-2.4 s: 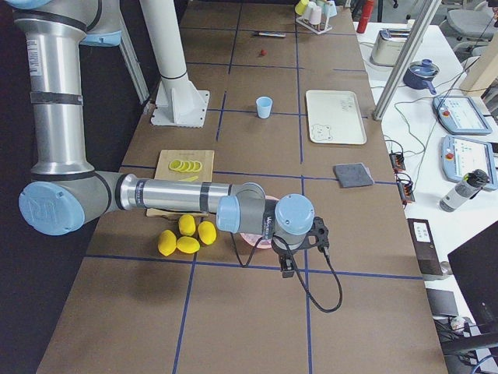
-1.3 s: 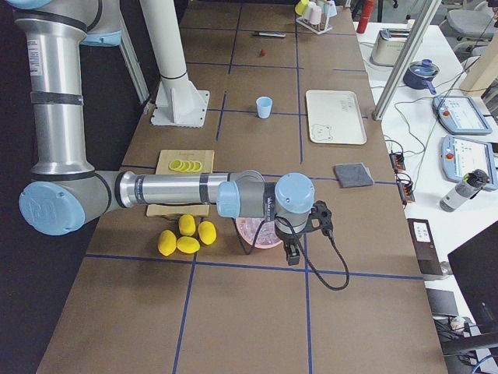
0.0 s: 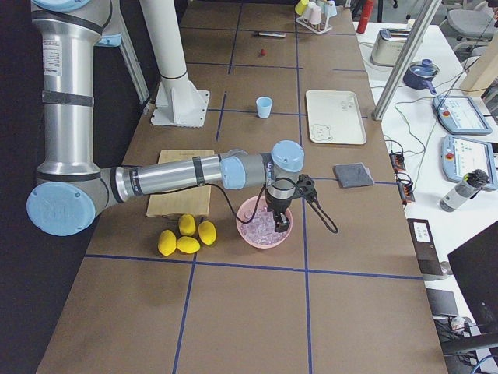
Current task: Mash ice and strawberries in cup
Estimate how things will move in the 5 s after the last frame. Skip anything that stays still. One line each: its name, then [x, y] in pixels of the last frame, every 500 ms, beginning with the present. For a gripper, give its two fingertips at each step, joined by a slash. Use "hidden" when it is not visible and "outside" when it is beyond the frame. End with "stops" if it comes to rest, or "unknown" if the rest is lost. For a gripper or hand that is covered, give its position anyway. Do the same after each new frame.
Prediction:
clear ice cube: [265, 233] [265, 233] [265, 233] [265, 233] [265, 233] [265, 233] [266, 232] [266, 231] [275, 235] [286, 214] [293, 174]
robot's right gripper: [270, 211]/[277, 230] [266, 213]/[271, 226] [261, 216]/[267, 228] [258, 220]/[263, 232] [258, 223]/[263, 235] [257, 223]/[262, 235] [256, 224]/[262, 236] [258, 225]/[262, 232] [266, 230]/[269, 235] [274, 220]/[277, 225] [290, 165]/[292, 170]

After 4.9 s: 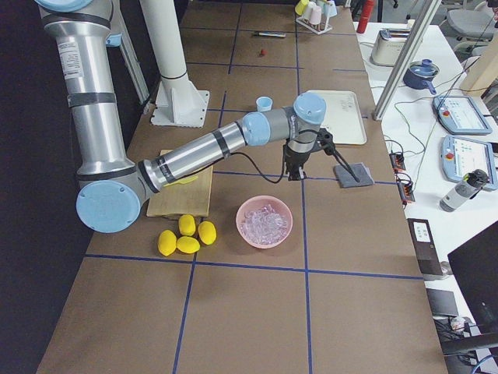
clear ice cube: [296, 179] [279, 143] [263, 106] [260, 98] [261, 99] [262, 100] [263, 100] hidden hidden hidden hidden
robot's right gripper: [288, 174]/[290, 179] [281, 120]/[282, 124] [260, 97]/[260, 101] [260, 97]/[260, 99] [261, 97]/[261, 99] [262, 96]/[262, 99] [263, 94]/[263, 100] [264, 88]/[264, 101] [266, 86]/[266, 98] [271, 87]/[271, 101] [272, 116]/[276, 134]

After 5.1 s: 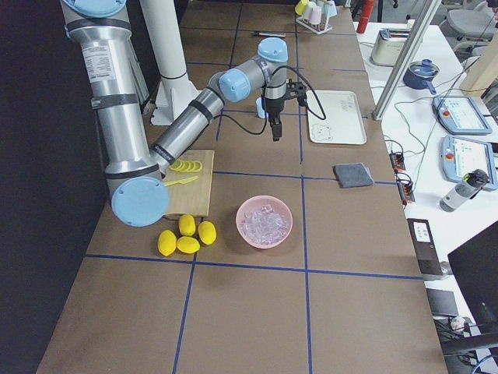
clear ice cube: [260, 225] [260, 225] [260, 225] [260, 225] [260, 225] [260, 225] [260, 225] [261, 221] [265, 204] [269, 186] [270, 156]
robot's right gripper: [271, 123]/[276, 141] [259, 168]/[267, 188] [254, 187]/[262, 208] [255, 202]/[262, 223] [253, 205]/[259, 224] [252, 208]/[258, 225] [252, 211]/[256, 224] [252, 213]/[256, 225] [256, 213]/[257, 218] [259, 191]/[261, 197] [270, 152]/[272, 157]

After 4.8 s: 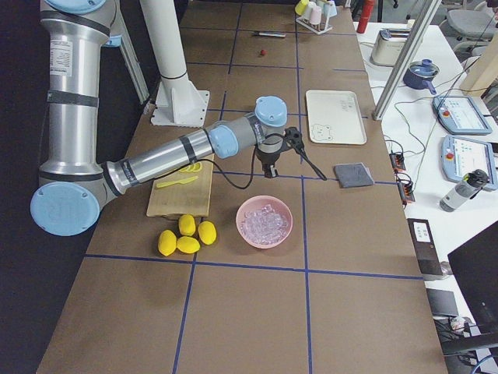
clear ice cube: [271, 176] [270, 128] [268, 115] [265, 107] [263, 100] hidden hidden hidden hidden hidden hidden
robot's right gripper: [265, 170]/[267, 175] [270, 125]/[271, 129] [263, 98]/[263, 102] [263, 95]/[263, 99] [263, 96]/[263, 99] [263, 93]/[263, 101] [264, 88]/[264, 101] [277, 86]/[277, 101] [277, 114]/[280, 132] [268, 159]/[275, 178] [273, 187]/[279, 208]

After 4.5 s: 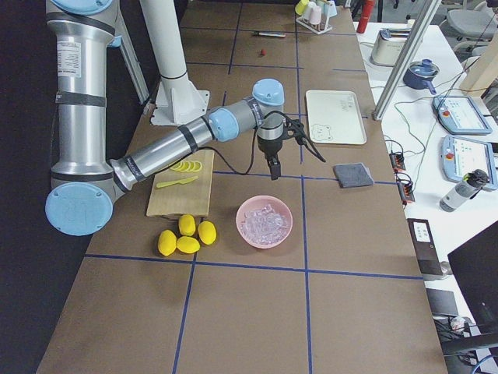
clear ice cube: [274, 230] [274, 230] [274, 230] [274, 230] [274, 230] [274, 230] [274, 230] [274, 227] [274, 216] [273, 204] [277, 161]
robot's right gripper: [268, 159]/[275, 179] [273, 188]/[279, 208] [273, 203]/[275, 225] [274, 210]/[275, 232] [272, 211]/[273, 231] [271, 213]/[272, 230] [270, 214]/[271, 229] [269, 214]/[271, 228] [268, 220]/[268, 225] [269, 205]/[269, 210] [279, 159]/[280, 164]

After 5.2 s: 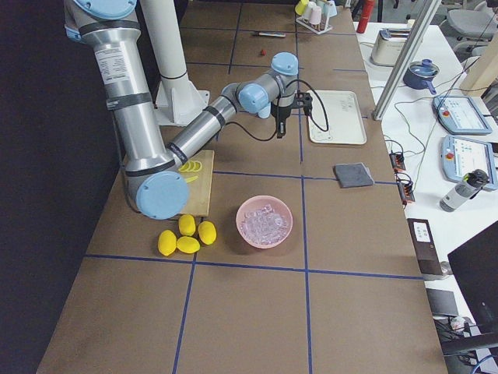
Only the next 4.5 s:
clear ice cube: [280, 137] [273, 118] [265, 99] [263, 96] [263, 97] [263, 98] hidden hidden hidden hidden
robot's left gripper: outside outside outside outside outside outside outside outside outside [270, 9]/[269, 15]
robot's right gripper: [279, 134]/[279, 138] [271, 96]/[271, 100] [264, 91]/[264, 93] [263, 93]/[263, 96] [263, 94]/[263, 97] [264, 94]/[263, 97] [264, 91]/[263, 99] [265, 86]/[264, 98] [275, 75]/[273, 88] [291, 84]/[290, 99]

